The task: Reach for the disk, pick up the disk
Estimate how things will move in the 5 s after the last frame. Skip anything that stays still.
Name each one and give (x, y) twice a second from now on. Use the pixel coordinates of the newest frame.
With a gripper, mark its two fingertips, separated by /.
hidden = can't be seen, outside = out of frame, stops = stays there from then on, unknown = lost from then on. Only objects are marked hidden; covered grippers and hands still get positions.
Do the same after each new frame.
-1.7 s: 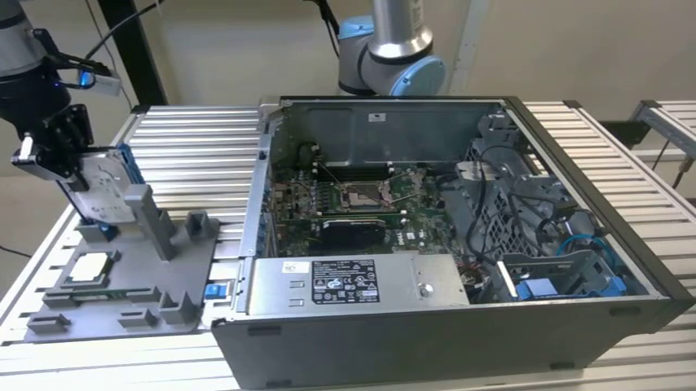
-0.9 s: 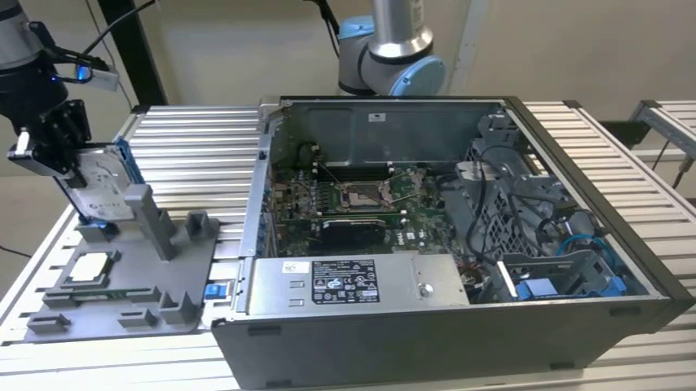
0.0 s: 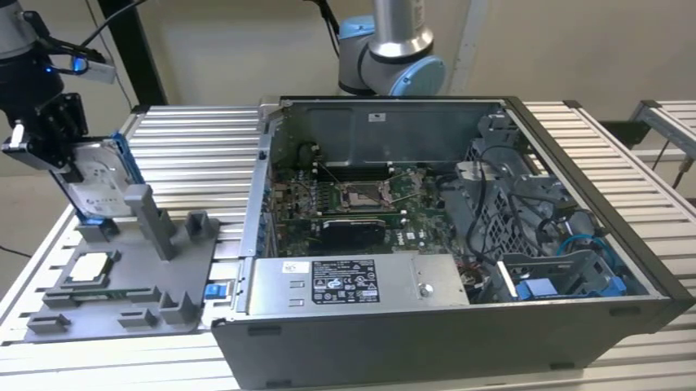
hard disk in blue caddy: (100, 181) (98, 178) (97, 175) (95, 172) (93, 169) (91, 166) (90, 162) (88, 159) (86, 156) (84, 152) (82, 148)
gripper: (79, 182)/(79, 182) (78, 179)/(78, 179) (76, 177)/(76, 177) (74, 174)/(74, 174) (72, 171)/(72, 171) (70, 168)/(70, 168) (68, 165)/(68, 165) (66, 161)/(66, 161) (64, 158)/(64, 158) (61, 154)/(61, 154) (59, 150)/(59, 150)

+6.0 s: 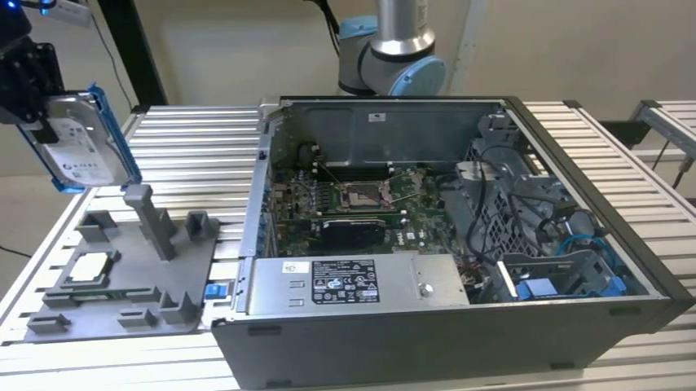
hard disk in blue caddy: (78, 141) (76, 137) (74, 133) (71, 130) (69, 126) (67, 122) (65, 118) (63, 114) (61, 109) (58, 103) (54, 96)
gripper: (54, 143)/(54, 143) (52, 139)/(52, 139) (49, 136)/(49, 136) (47, 132)/(47, 132) (44, 128)/(44, 128) (42, 125)/(42, 125) (39, 121)/(39, 121) (37, 117)/(37, 117) (33, 111)/(33, 111) (29, 105)/(29, 105) (24, 97)/(24, 97)

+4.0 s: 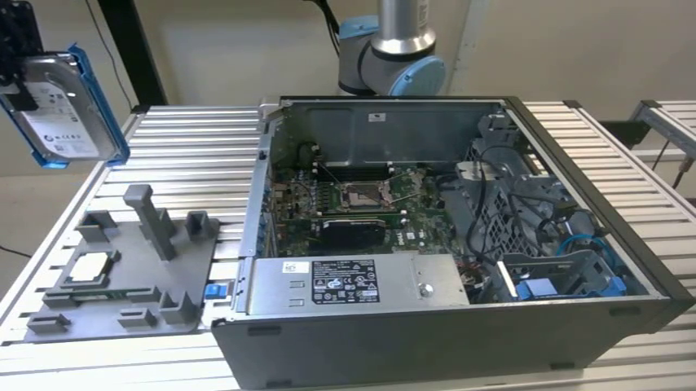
hard disk in blue caddy: (61, 109) (58, 103) (54, 96) (49, 88) (45, 80) (42, 74) (38, 67) (35, 61) stops
gripper: (33, 111)/(33, 111) (29, 105)/(29, 105) (24, 97)/(24, 97) (19, 89)/(19, 89) (14, 81)/(14, 81) (9, 75)/(9, 75) (5, 68)/(5, 68) (0, 61)/(0, 61) stops

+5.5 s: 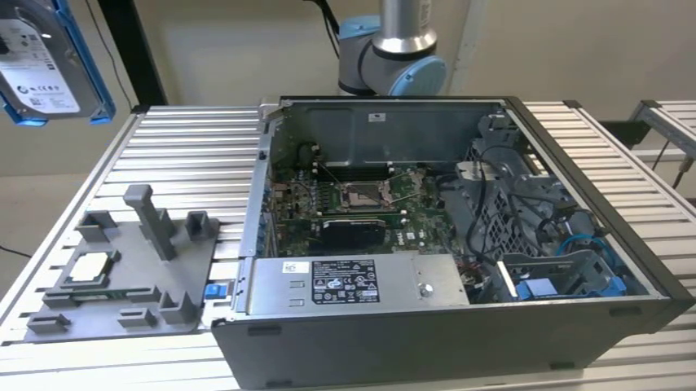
hard disk in blue caddy: (38, 56) (42, 56) (46, 56) (50, 56) (54, 56) (58, 56) (62, 56) (66, 56) (73, 56) (80, 56) (87, 56)
gripper: (5, 57)/(5, 57) (9, 57)/(9, 57) (13, 56)/(13, 56) (17, 56)/(17, 56) (21, 56)/(21, 56) (26, 56)/(26, 56) (30, 56)/(30, 56) (35, 56)/(35, 56) (43, 56)/(43, 56) (50, 56)/(50, 56) (58, 56)/(58, 56)

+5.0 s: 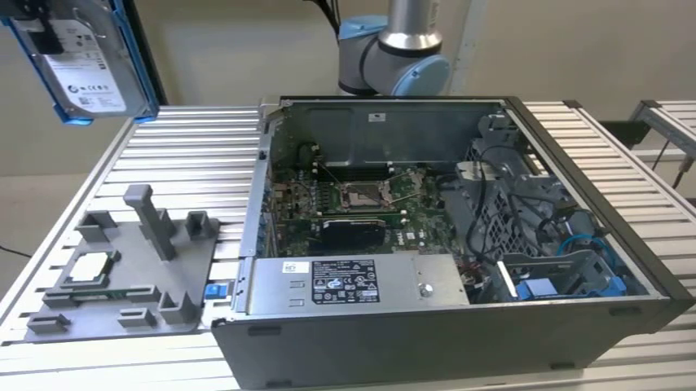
hard disk in blue caddy: (87, 56) (94, 56) (100, 56) (107, 56) (113, 56) (119, 56) (124, 56) (129, 56) (134, 56) (138, 56) (142, 56)
gripper: (58, 56)/(58, 56) (65, 56)/(65, 56) (72, 55)/(72, 55) (79, 55)/(79, 55) (86, 55)/(86, 55) (93, 55)/(93, 55) (99, 55)/(99, 55) (105, 55)/(105, 55) (109, 55)/(109, 55) stops

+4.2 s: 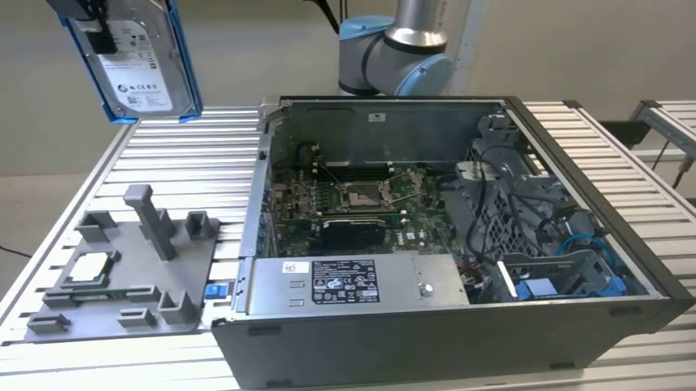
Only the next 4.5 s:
hard disk in blue caddy: (136, 56) (140, 56) (144, 56) (148, 56) (151, 56) (159, 56) (167, 56) (176, 56) (186, 56) (195, 56)
gripper: (110, 55)/(110, 55) (111, 55)/(111, 55) (115, 55)/(115, 55) (121, 54)/(121, 54) (128, 54)/(128, 54) (136, 54)/(136, 54) (145, 54)/(145, 54) (155, 54)/(155, 54) (165, 54)/(165, 54) (174, 53)/(174, 53)

